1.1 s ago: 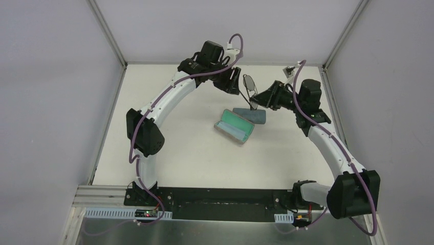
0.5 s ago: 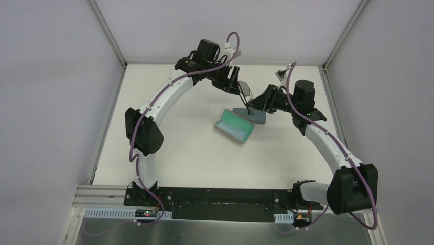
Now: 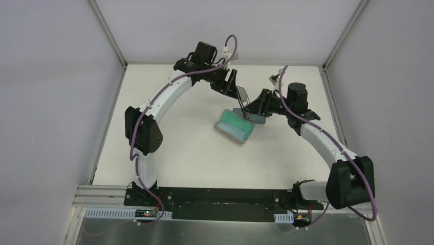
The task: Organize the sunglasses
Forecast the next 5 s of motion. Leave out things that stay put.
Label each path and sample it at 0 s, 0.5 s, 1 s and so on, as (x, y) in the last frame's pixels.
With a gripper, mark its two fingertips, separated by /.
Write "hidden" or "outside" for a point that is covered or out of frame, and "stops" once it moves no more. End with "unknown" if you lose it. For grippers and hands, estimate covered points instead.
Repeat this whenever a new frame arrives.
dark thin-framed sunglasses: (243, 103) (238, 112) (235, 119) (233, 125) (233, 127) (232, 128) (231, 130) (229, 132) stops
robot's left gripper: (231, 92)/(237, 98) (226, 108)/(233, 111) (221, 117)/(228, 119) (218, 120)/(226, 122) (215, 122)/(223, 124) (208, 120)/(217, 122) (204, 116)/(212, 119) (200, 114)/(209, 117) (200, 113)/(209, 116) (199, 115)/(208, 118) (199, 118)/(204, 120)
robot's right gripper: (242, 110)/(246, 110) (240, 116)/(245, 117) (236, 127)/(243, 127) (237, 132)/(244, 132) (236, 131)/(243, 131) (236, 132)/(242, 131) (234, 134)/(241, 133) (233, 137)/(239, 135) (232, 138)/(240, 136) (232, 135)/(242, 131) (241, 117)/(248, 115)

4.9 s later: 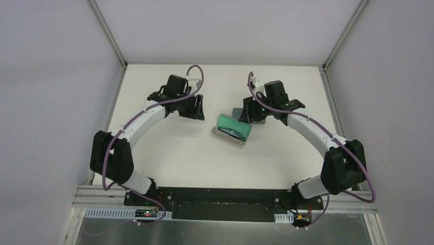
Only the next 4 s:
grey glasses case with green lining: (233, 129) (233, 129) (233, 129) (231, 131) (229, 135) (228, 138) stops
robot's left gripper: (196, 117)/(203, 120) (215, 136)/(215, 136) (218, 142)/(218, 142) (219, 144)/(219, 144) (217, 145)/(217, 145) (217, 144)/(217, 144) (221, 141)/(221, 141) (209, 133)/(211, 134) (178, 101)/(193, 107)
robot's right gripper: (239, 120)/(247, 117) (241, 118)/(243, 117) (242, 118)/(245, 117) (243, 119)/(245, 118) (234, 125)/(236, 124) (231, 132)/(233, 131) (226, 142)/(228, 141) (248, 116)/(256, 114) (266, 104)/(284, 101)

